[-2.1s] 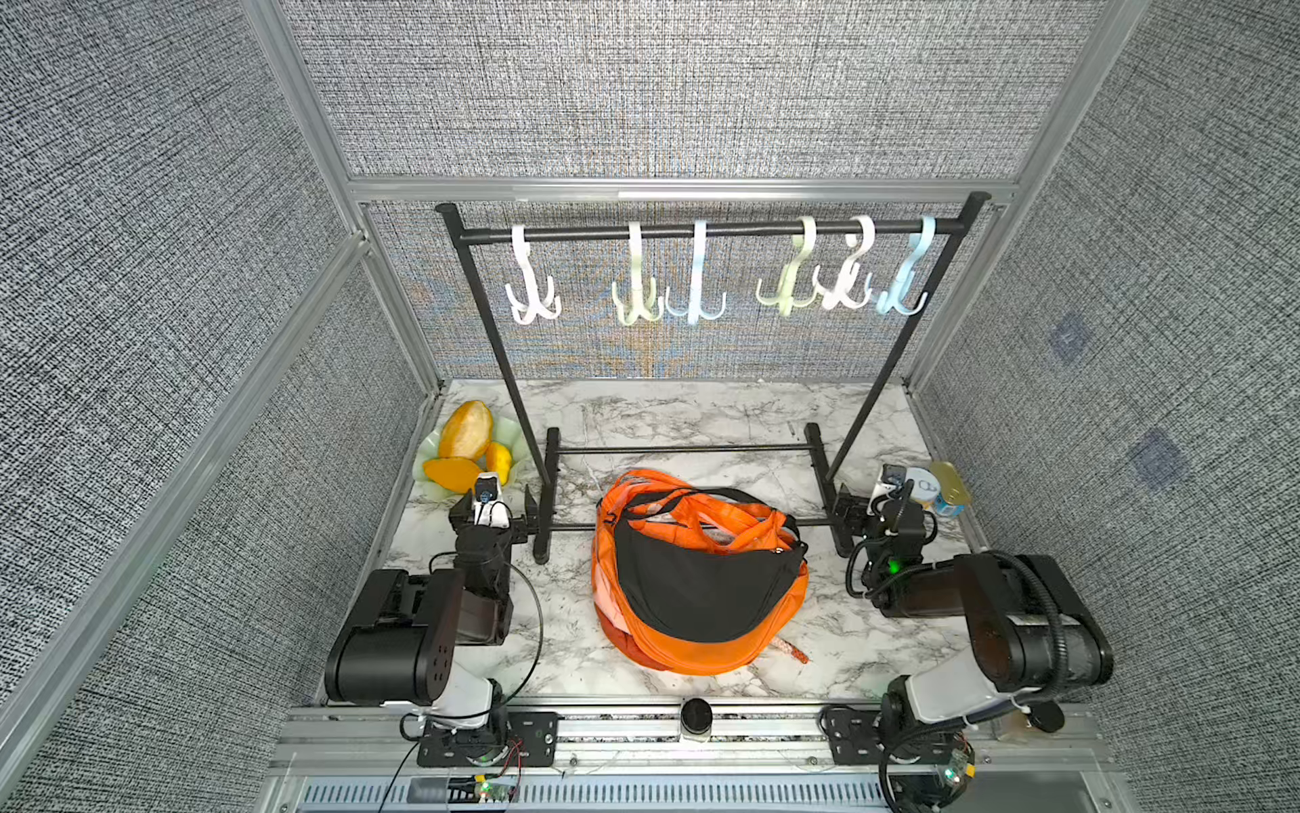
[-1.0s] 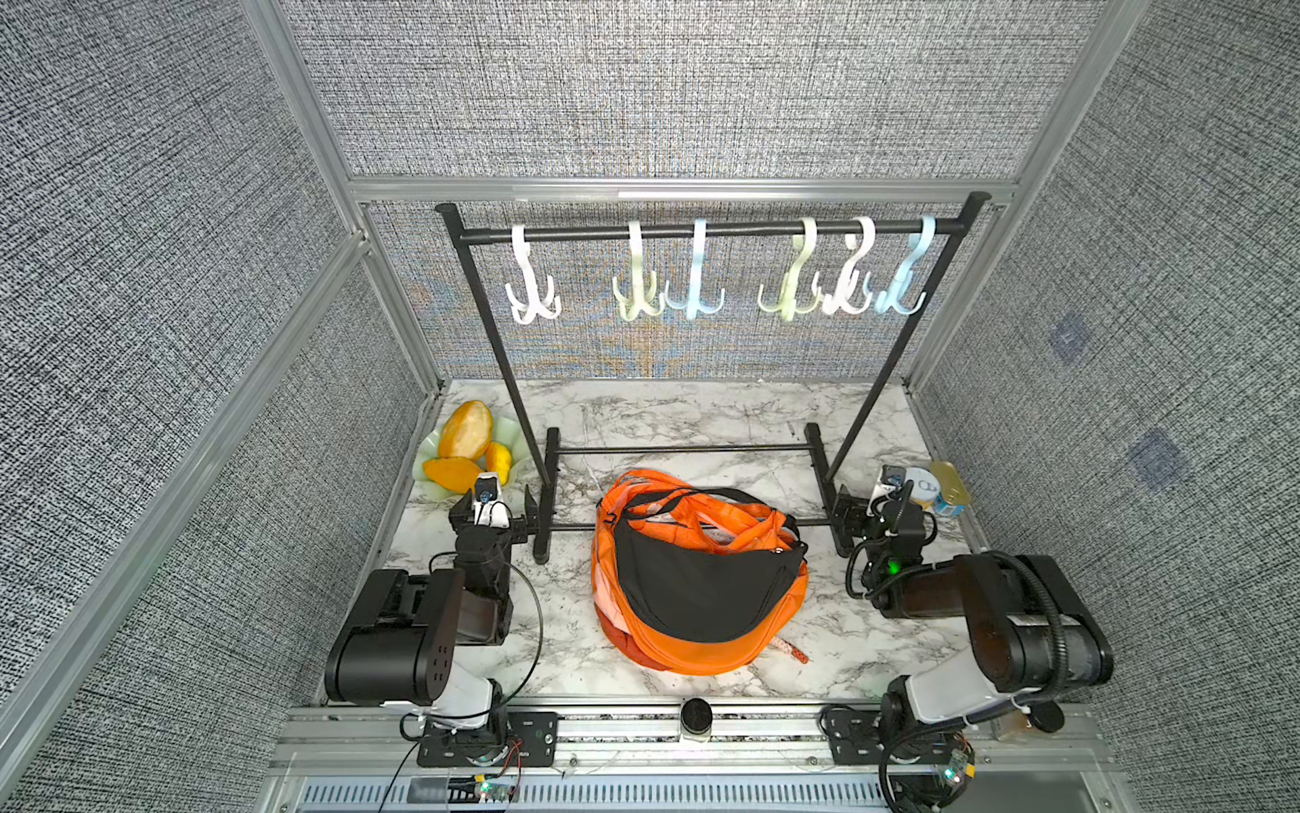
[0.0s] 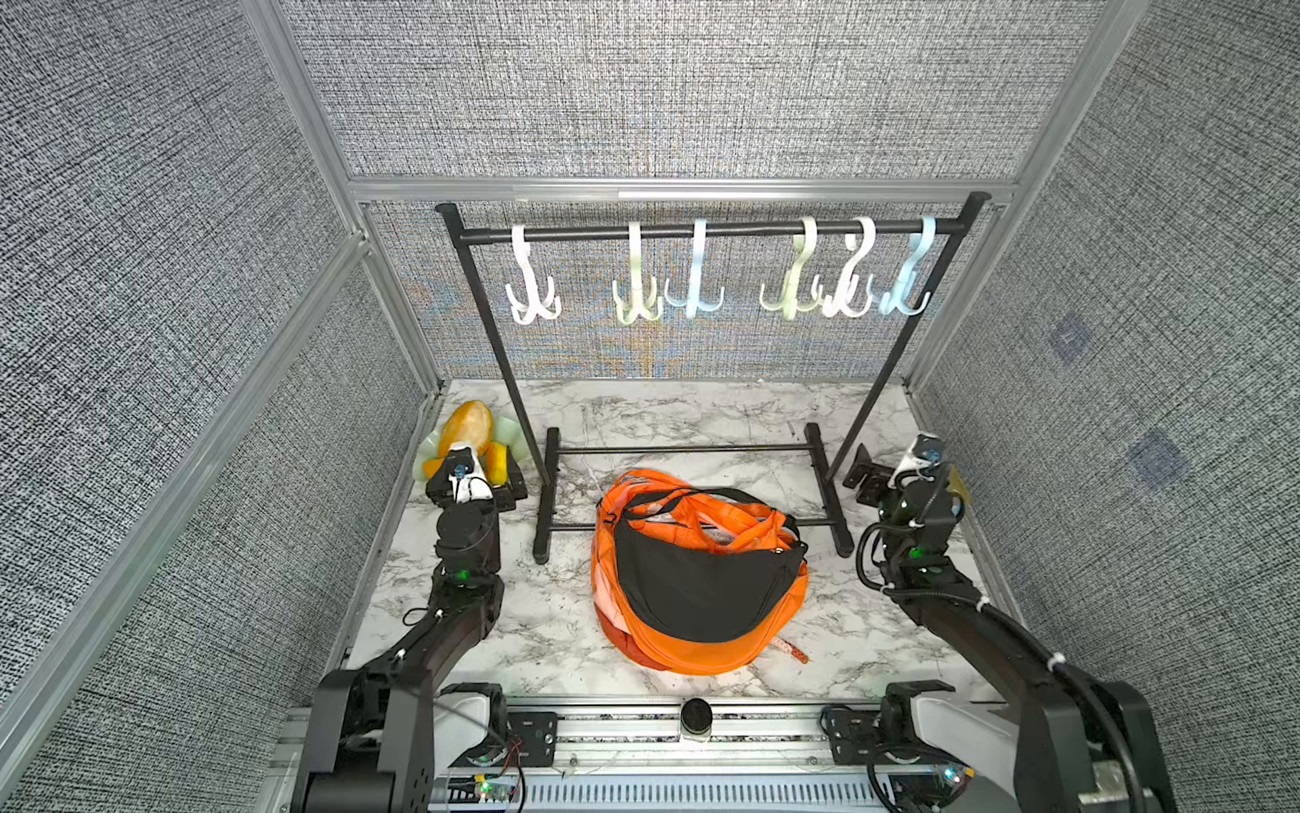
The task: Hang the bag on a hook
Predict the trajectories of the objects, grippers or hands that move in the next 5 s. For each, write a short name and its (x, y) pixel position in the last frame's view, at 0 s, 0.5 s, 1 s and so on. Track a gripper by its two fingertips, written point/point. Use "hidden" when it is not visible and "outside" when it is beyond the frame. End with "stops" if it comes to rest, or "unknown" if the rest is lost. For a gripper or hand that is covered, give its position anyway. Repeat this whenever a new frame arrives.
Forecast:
black sling bag: (705, 581) (705, 581) (705, 581) (704, 581) (701, 577) (714, 552) (743, 516) (776, 456) (756, 439) (725, 450) (720, 447)
robot's left gripper: (451, 460)/(508, 450) (502, 481)/(545, 465) (524, 495)/(563, 484) (532, 501)/(570, 492) (537, 507)/(571, 497) (538, 506)/(572, 496) (589, 505)/(618, 501) (638, 478)/(661, 483) (688, 442)/(710, 452) (705, 431)/(729, 433) (714, 434)/(724, 432)
robot's right gripper: (860, 448)/(915, 463) (803, 475)/(852, 475) (699, 568)/(735, 521) (672, 649)/(700, 589) (696, 643)/(706, 618) (695, 613)/(697, 608) (732, 533)/(735, 529) (778, 459)/(783, 456) (755, 442)/(759, 439) (728, 471)/(732, 468) (709, 483)/(713, 480)

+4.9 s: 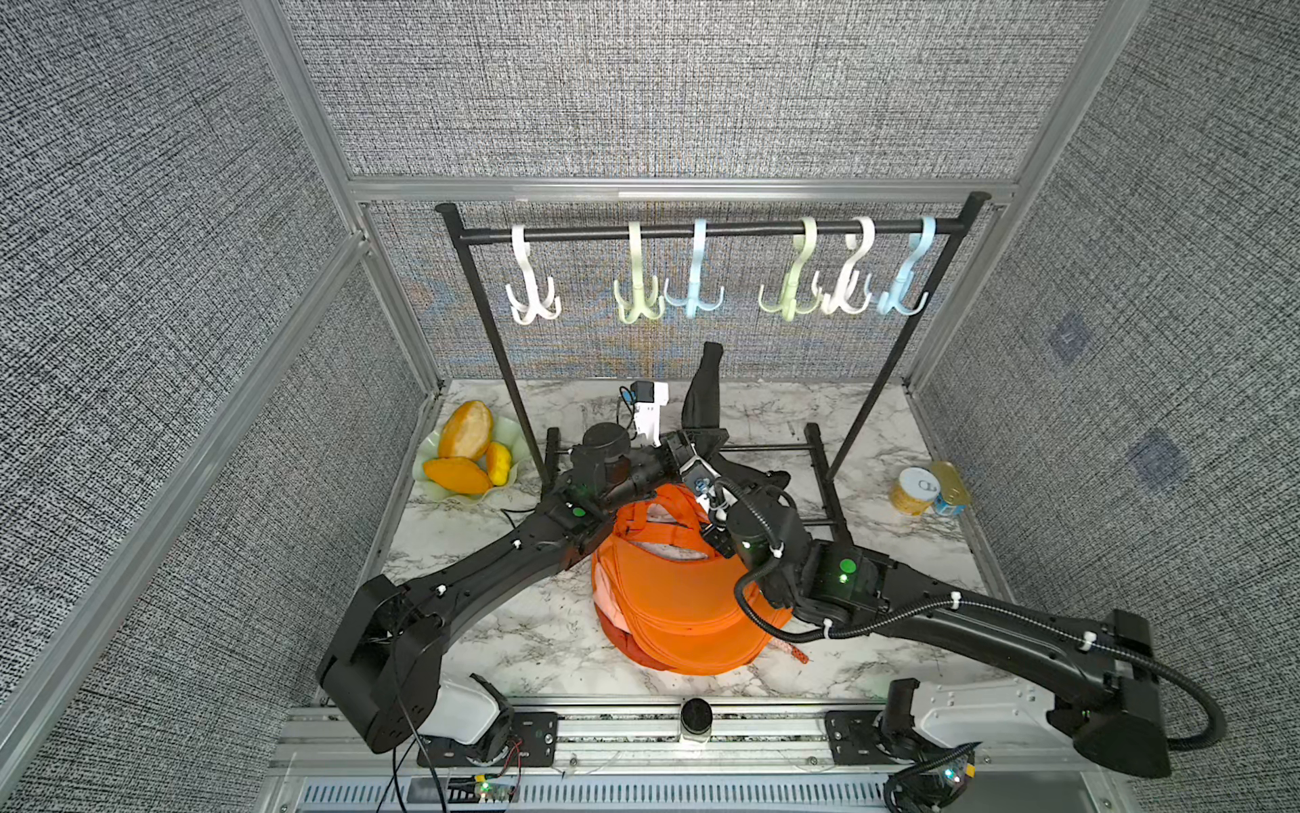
black sling bag: (719, 447) (723, 449) (717, 459) (713, 463) (717, 467) (715, 472) (713, 477) (713, 483) (726, 485) (768, 470) (807, 453)
robot's left gripper: (712, 436)/(726, 433) (711, 436)/(714, 436) (706, 445)/(709, 446) (697, 455)/(700, 458) (696, 458)/(698, 461) (689, 465)/(691, 469) (685, 470)/(687, 474) (679, 475)/(681, 479) (689, 485)/(691, 488) (741, 466)/(743, 469) (780, 450)/(782, 453)
robot's right gripper: (711, 482)/(715, 479) (702, 490)/(712, 481) (723, 491)/(774, 456) (790, 474)/(845, 460) (775, 472)/(812, 455) (757, 461)/(783, 438) (739, 451)/(751, 434) (756, 435)/(757, 434) (860, 393)/(862, 392) (945, 349)/(947, 349) (970, 307)/(972, 307)

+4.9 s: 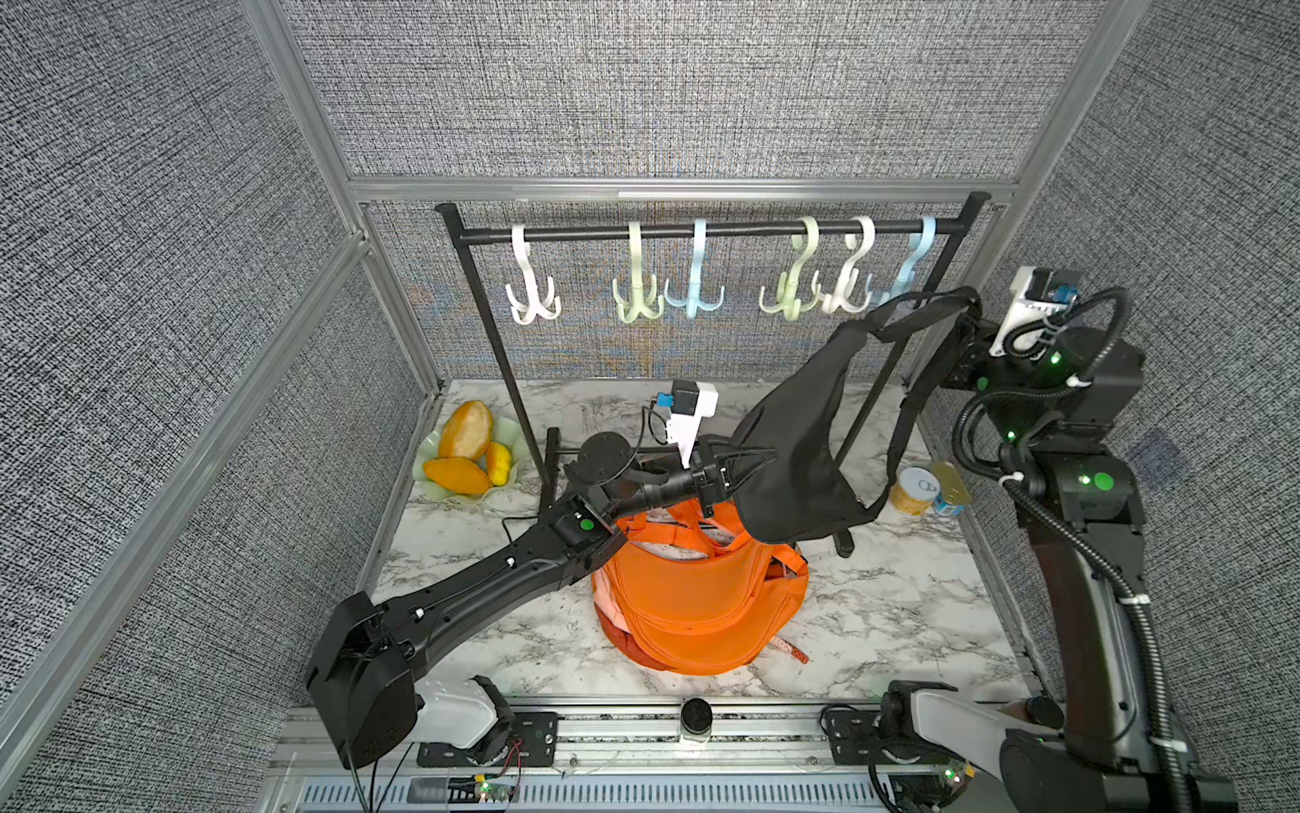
robot's right gripper: (963, 317)/(965, 317) (937, 306)/(939, 307) (934, 295)/(941, 295) (923, 300)/(948, 300) (920, 292)/(949, 292) (906, 302)/(953, 303) (914, 316)/(971, 320) (914, 301)/(970, 306) (915, 288)/(971, 291) (899, 311)/(958, 312) (919, 348)/(990, 359)

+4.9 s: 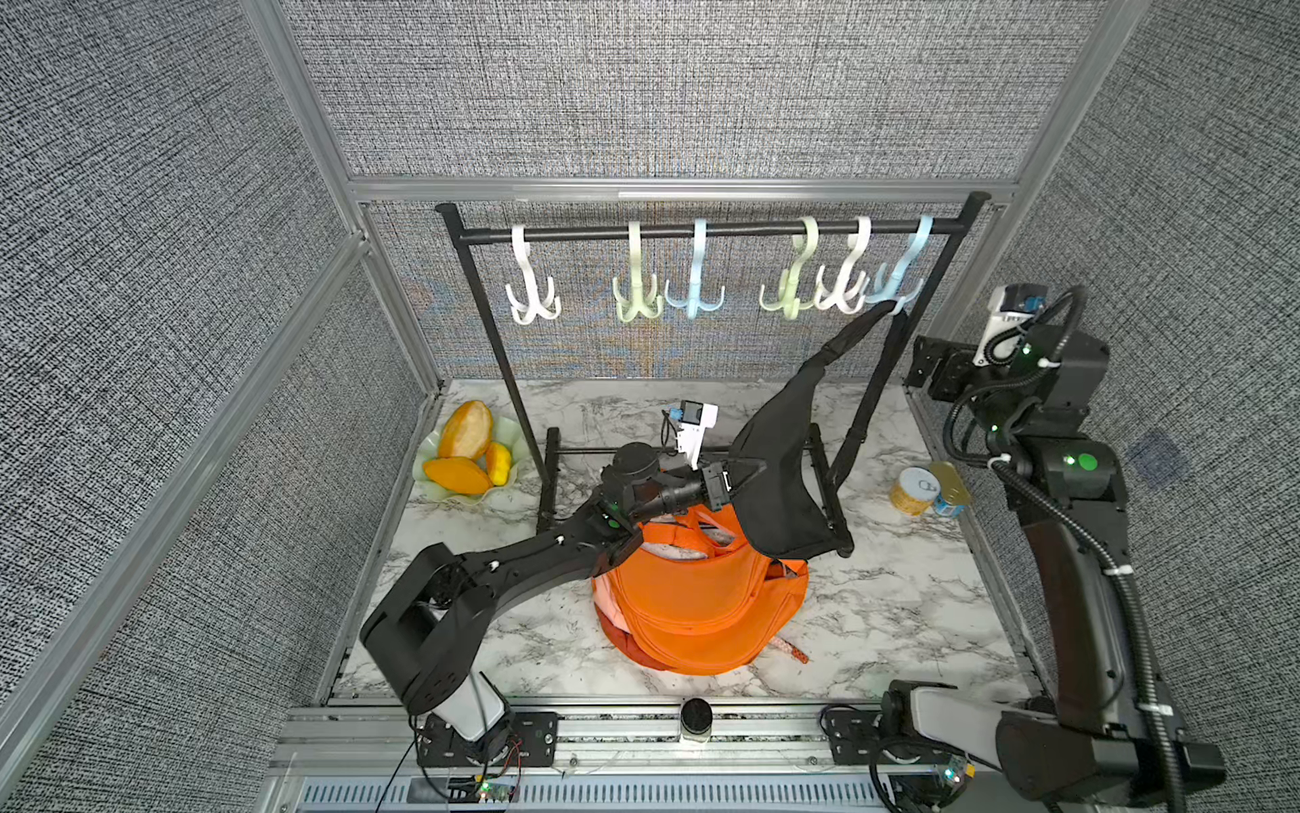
black sling bag: (784, 474) (793, 454) (806, 447) stops
orange sling bag: (699, 575) (699, 575) (699, 575) (699, 575) (699, 575) (698, 574) (696, 568) (699, 546) (721, 501) (725, 476) (721, 471)
robot's left gripper: (764, 463)/(766, 464) (779, 440)/(780, 440) (764, 420)/(782, 418) (717, 408)/(745, 412) (651, 439)/(682, 446) (581, 456)/(613, 458) (567, 464)/(600, 465) (560, 462)/(595, 466) (601, 471)/(630, 480) (673, 468)/(694, 479) (706, 468)/(727, 474)
robot's right gripper: (917, 340)/(987, 349) (916, 389)/(988, 401) (902, 414)/(973, 425) (824, 462)/(889, 447) (710, 568)/(743, 517) (684, 635)/(702, 580) (686, 646)/(697, 604) (684, 625)/(684, 623) (715, 534)/(717, 532) (727, 500)/(729, 498) (721, 503)/(723, 501)

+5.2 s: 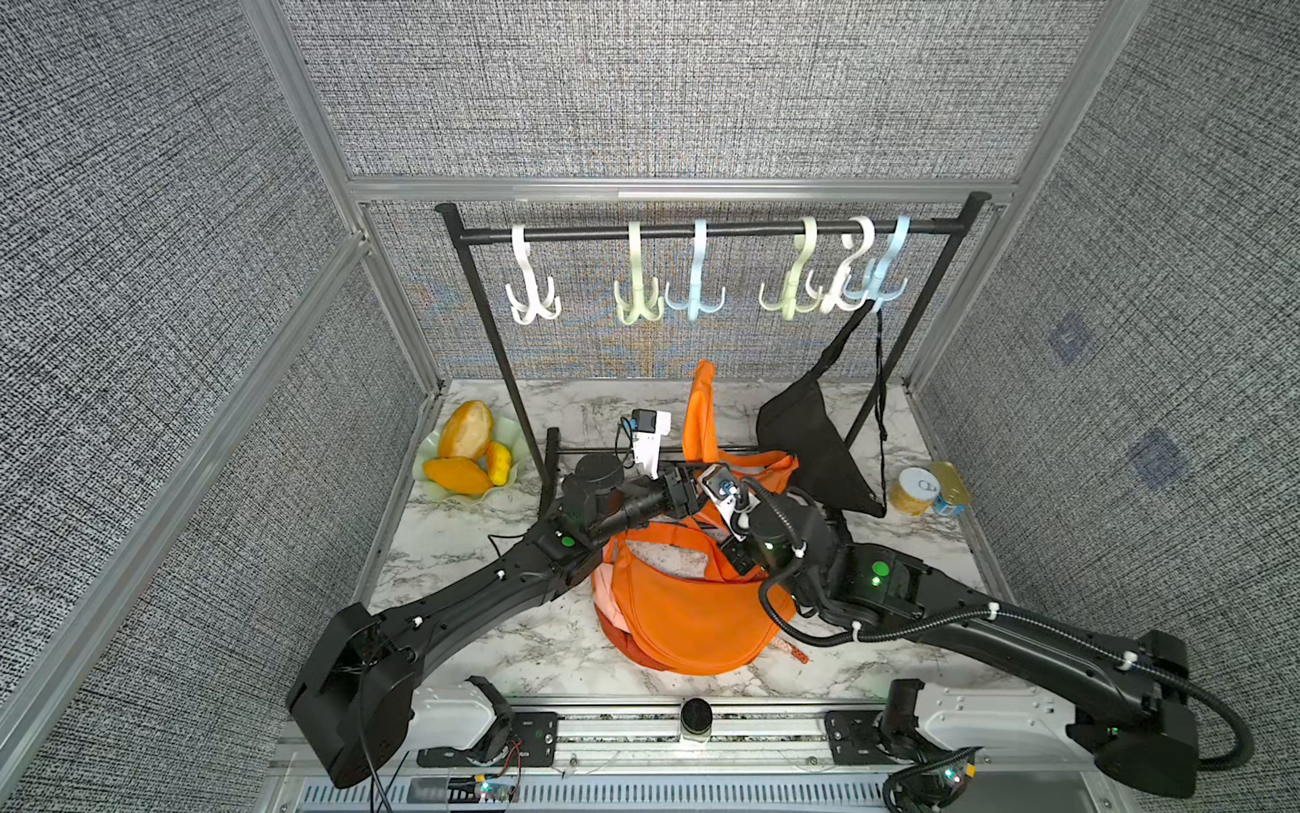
orange sling bag: (721, 470) (713, 467) (713, 483) (719, 506) (722, 517) (721, 522) (720, 517) (719, 513) (755, 478) (775, 476) (783, 485)
robot's left gripper: (709, 466)/(727, 468) (697, 468)/(701, 469) (680, 485)/(683, 489) (680, 508)/(682, 513) (681, 519)/(682, 524) (675, 525)/(676, 531) (672, 528)/(673, 533) (669, 526)/(671, 530) (706, 493)/(709, 497) (735, 490)/(737, 494) (742, 498)/(744, 501)
robot's right gripper: (718, 502)/(721, 500) (714, 508)/(754, 475) (791, 468)/(851, 447) (778, 467)/(826, 446) (757, 467)/(792, 448) (746, 448)/(763, 437) (751, 438)/(752, 437) (824, 397)/(825, 397) (861, 340)/(863, 340) (850, 335)/(851, 335) (840, 358)/(841, 358)

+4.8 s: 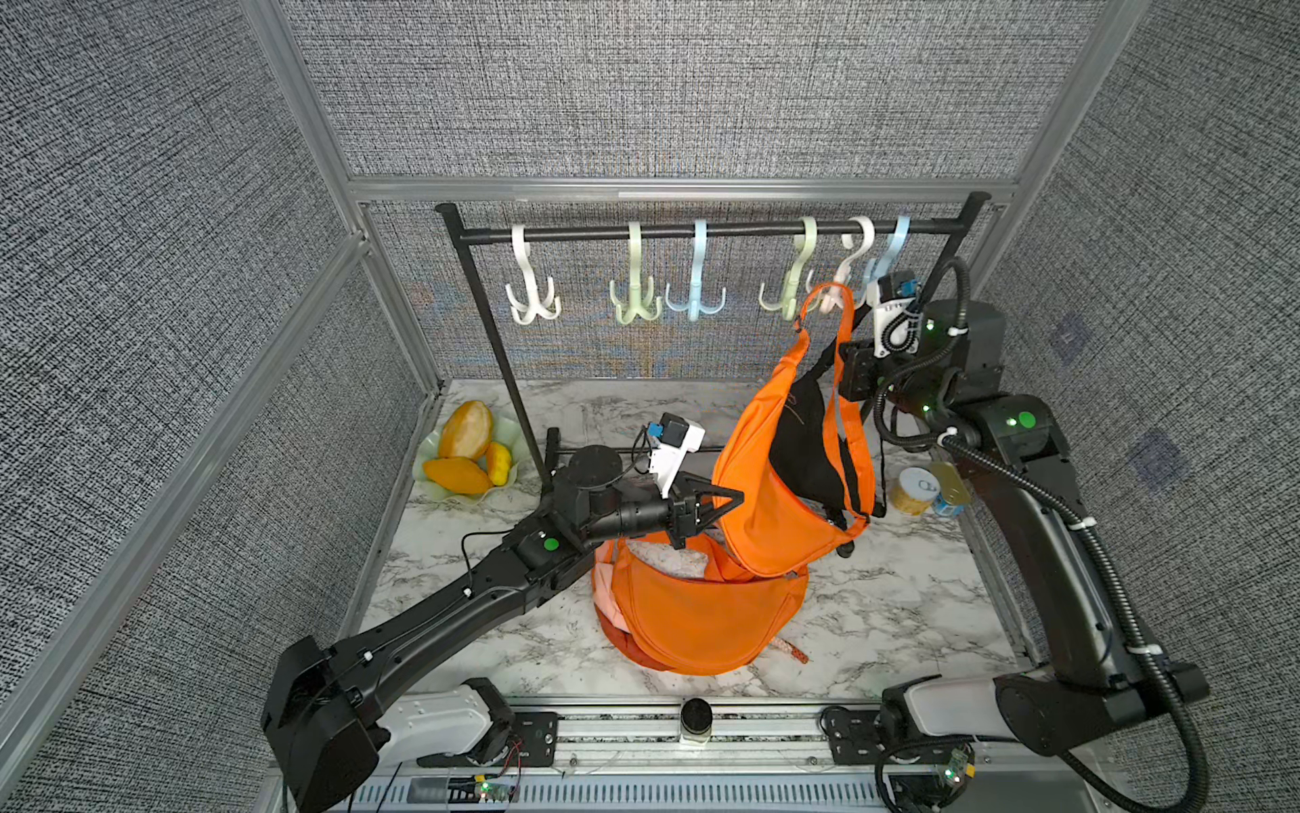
orange sling bag: (780, 484) (787, 488) (800, 479) (803, 475) (801, 468) (792, 467) (780, 467) (777, 449) (774, 431) (768, 418) (780, 433)
robot's left gripper: (740, 494)/(743, 498) (745, 499)/(747, 502) (758, 484)/(760, 486) (761, 485)/(764, 487) (759, 468)/(761, 469) (751, 472)/(752, 474) (738, 475)/(740, 476) (733, 440)/(743, 441) (706, 428)/(727, 433) (651, 441)/(673, 445) (607, 476)/(631, 475)
robot's right gripper: (841, 348)/(843, 347) (843, 370)/(844, 370) (848, 360)/(849, 360) (844, 372)/(845, 372) (860, 375)/(861, 374) (842, 386)/(844, 386) (847, 400)/(871, 396) (848, 407)/(887, 401) (816, 441)/(864, 427) (765, 500)/(815, 476) (685, 605)/(716, 552)

